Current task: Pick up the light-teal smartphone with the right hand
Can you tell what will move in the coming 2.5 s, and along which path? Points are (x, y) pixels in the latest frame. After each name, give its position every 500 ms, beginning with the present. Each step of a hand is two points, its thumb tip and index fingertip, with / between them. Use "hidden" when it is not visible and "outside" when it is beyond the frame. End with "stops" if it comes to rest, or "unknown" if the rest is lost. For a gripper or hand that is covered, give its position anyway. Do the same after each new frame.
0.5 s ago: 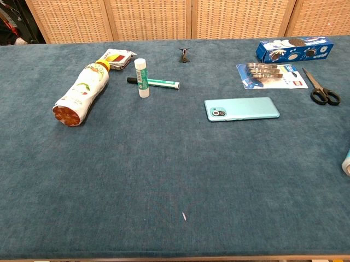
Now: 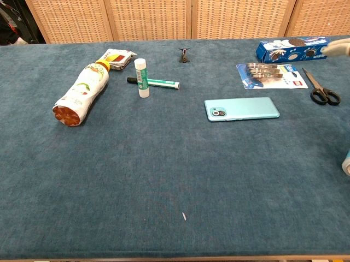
light-teal smartphone: (242, 109) (242, 109) (242, 109) (241, 107) (240, 95) (240, 87)
right robot hand: (349, 98)/(323, 52) (264, 118)/(238, 77) (247, 123)/(222, 89) (248, 118)/(224, 92) (246, 97)/(230, 90) (242, 82)/(230, 78)

